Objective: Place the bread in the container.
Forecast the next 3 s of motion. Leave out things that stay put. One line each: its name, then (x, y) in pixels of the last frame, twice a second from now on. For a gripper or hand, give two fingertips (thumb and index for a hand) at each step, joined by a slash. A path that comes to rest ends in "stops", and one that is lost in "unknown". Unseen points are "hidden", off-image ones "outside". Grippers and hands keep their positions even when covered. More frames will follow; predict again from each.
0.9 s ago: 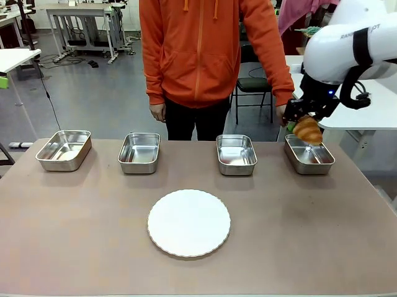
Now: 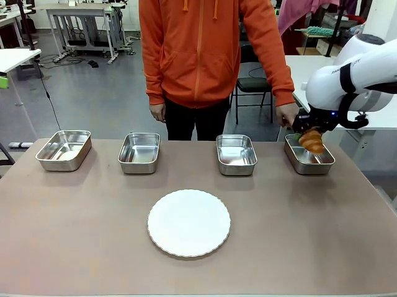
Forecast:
golden croissant: (311, 140) (307, 149) (303, 154) stops
human hand on the right: (282, 125)/(293, 131) (282, 125)/(294, 131) (282, 125)/(294, 131) (281, 125)/(295, 127) (264, 123)/(275, 122) (229, 119)/(232, 121) (227, 124)/(228, 127)
robot's right gripper: (315, 138)/(296, 139) (320, 137)/(296, 137) (320, 136)/(296, 136) (320, 136)/(296, 136) (317, 129)/(293, 130) (319, 116)/(290, 119) (332, 141)/(299, 142)

